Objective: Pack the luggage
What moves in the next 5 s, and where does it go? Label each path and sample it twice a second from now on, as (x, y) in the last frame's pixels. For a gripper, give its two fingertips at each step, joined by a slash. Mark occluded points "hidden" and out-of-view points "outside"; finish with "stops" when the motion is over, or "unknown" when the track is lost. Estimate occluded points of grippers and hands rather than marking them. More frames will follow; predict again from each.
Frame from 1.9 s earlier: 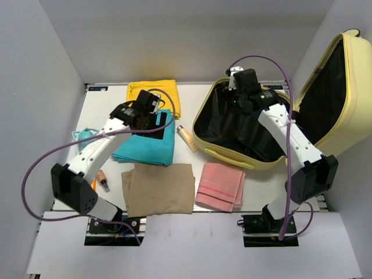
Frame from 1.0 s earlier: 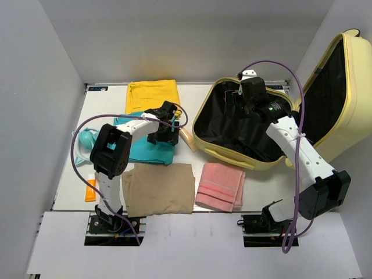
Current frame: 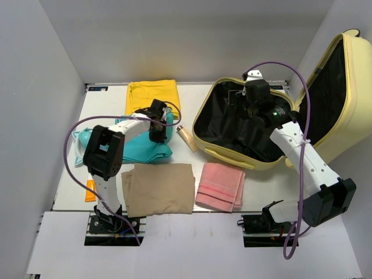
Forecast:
teal folded garment: (145, 136) (162, 129) (181, 131) (182, 134) (184, 135) (197, 121) (210, 117) (220, 121) (227, 124) (235, 131) (235, 131)
robot's left gripper: (163, 143)/(163, 143) (181, 120)/(181, 120) (196, 128)/(196, 128) (199, 131)/(199, 131) (200, 135)/(200, 135) (186, 123)/(202, 133) (158, 121)/(177, 127) (155, 125)/(173, 129) (152, 125)/(169, 127) (149, 123)/(166, 123) (149, 122)/(166, 122)
robot's right gripper: (231, 110)/(251, 108) (228, 114)/(247, 113) (204, 112)/(219, 116) (195, 116)/(208, 121) (189, 119)/(195, 121) (194, 107)/(195, 107) (226, 108)/(227, 108) (235, 117)/(235, 117) (241, 124)/(242, 124) (248, 127)/(259, 133) (251, 119)/(267, 122)

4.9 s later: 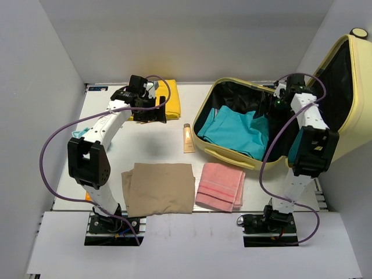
yellow folded garment: (153, 101) (153, 101) (153, 101) (153, 101) (153, 101) (153, 101) (153, 101) (149, 104) (137, 121) (135, 124) (135, 124)
robot's left gripper: (149, 121)/(166, 122) (146, 126)/(164, 126) (144, 127)/(162, 127) (142, 128)/(160, 128) (141, 119)/(158, 119) (154, 109)/(170, 109) (165, 103)/(180, 105) (171, 114)/(172, 114) (138, 140)/(155, 143) (142, 131)/(158, 137) (145, 141)/(145, 141)
robot's right gripper: (253, 118)/(268, 122) (241, 135)/(249, 136) (252, 127)/(264, 128) (244, 156)/(247, 157) (244, 127)/(252, 127) (256, 125)/(259, 126) (247, 112)/(263, 117) (242, 113)/(258, 118) (235, 116)/(251, 120) (233, 118)/(249, 120) (227, 121)/(243, 121)

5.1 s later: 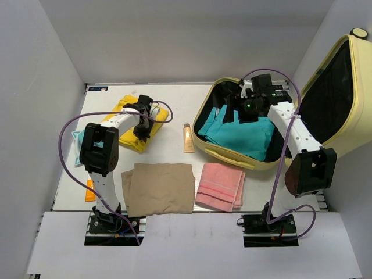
yellow folded garment: (135, 123) (151, 121) (157, 129) (159, 131) (177, 116) (201, 114) (217, 118) (224, 122) (230, 126) (234, 128) (234, 128)
robot's left gripper: (146, 141)/(146, 141) (161, 125)/(162, 125) (169, 131)/(170, 131) (173, 133)/(174, 134) (161, 123)/(177, 130) (145, 129)/(163, 132) (145, 131)/(163, 134) (146, 132)/(164, 136) (146, 132)/(163, 136) (142, 139)/(161, 142) (154, 167)/(173, 171)
robot's right gripper: (223, 122)/(238, 122) (195, 110)/(209, 114) (170, 111)/(183, 116) (168, 126)/(174, 128) (175, 113)/(178, 113) (216, 113)/(218, 114) (241, 123)/(244, 124) (250, 132)/(253, 133) (260, 126)/(273, 129) (244, 144)/(250, 146) (243, 140)/(257, 143)

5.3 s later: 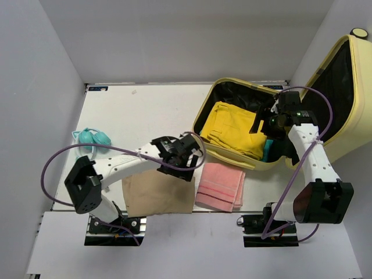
tan folded garment: (159, 189) (159, 189) (155, 184) (149, 179) (151, 174) (152, 174) (152, 174) (153, 175) (170, 153) (191, 130) (211, 125)
robot's left gripper: (168, 173)/(187, 179) (179, 185)/(191, 188) (182, 183)/(182, 183) (173, 163)/(173, 163) (158, 160)/(175, 163) (99, 178)/(118, 167) (101, 182)/(121, 171) stops
robot's right gripper: (251, 132)/(267, 137) (250, 136)/(267, 142) (250, 134)/(267, 140) (230, 138)/(246, 138) (198, 158)/(212, 151) (176, 166)/(190, 158) (169, 165)/(179, 160) (174, 165)/(175, 165) (180, 133)/(180, 132) (207, 115)/(208, 115) (242, 112)/(243, 112)

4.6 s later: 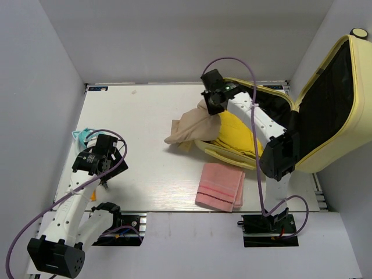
tan folded garment: (196, 124) (216, 125) (232, 127) stops
robot's left gripper: (101, 181)/(120, 170) (102, 180)/(121, 170) (106, 176)/(125, 167) (120, 157)/(140, 153) (192, 106)/(209, 109) (214, 109)/(228, 112) (226, 108)/(226, 108) (219, 104)/(219, 104) (204, 99)/(213, 102) (200, 104)/(216, 110) (206, 117)/(220, 123)
robot's right gripper: (214, 112)/(215, 112) (247, 113)/(248, 113) (260, 128)/(261, 128) (255, 129)/(273, 130) (261, 132)/(276, 137) (259, 138)/(272, 143) (257, 140)/(269, 145) (255, 141)/(268, 146) (252, 140)/(264, 145) (255, 133)/(268, 140) (255, 148)/(255, 148)

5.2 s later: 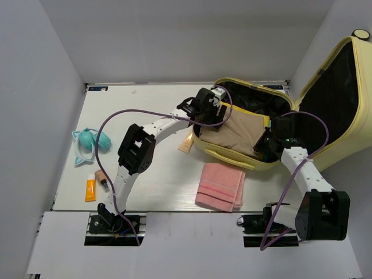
pink striped towel: (220, 187) (220, 187) (220, 187) (220, 187) (220, 187) (224, 189) (216, 189) (231, 163) (243, 137) (235, 125) (231, 127)
robot's left gripper: (208, 118)/(221, 124) (203, 118)/(215, 123) (196, 100)/(213, 108) (174, 167)/(191, 175) (195, 176)/(210, 181) (211, 182)/(215, 183) (209, 183)/(209, 184) (225, 159)/(225, 159) (248, 129)/(249, 130) (223, 112)/(230, 115) (209, 111)/(224, 115)
robot's right gripper: (255, 148)/(255, 148) (249, 132)/(264, 139) (239, 154)/(253, 155) (242, 153)/(261, 153) (246, 148)/(266, 150) (250, 148)/(270, 151) (253, 146)/(273, 150) (272, 145)/(292, 154) (280, 144)/(299, 155) (276, 144)/(296, 155) (253, 129)/(272, 135)

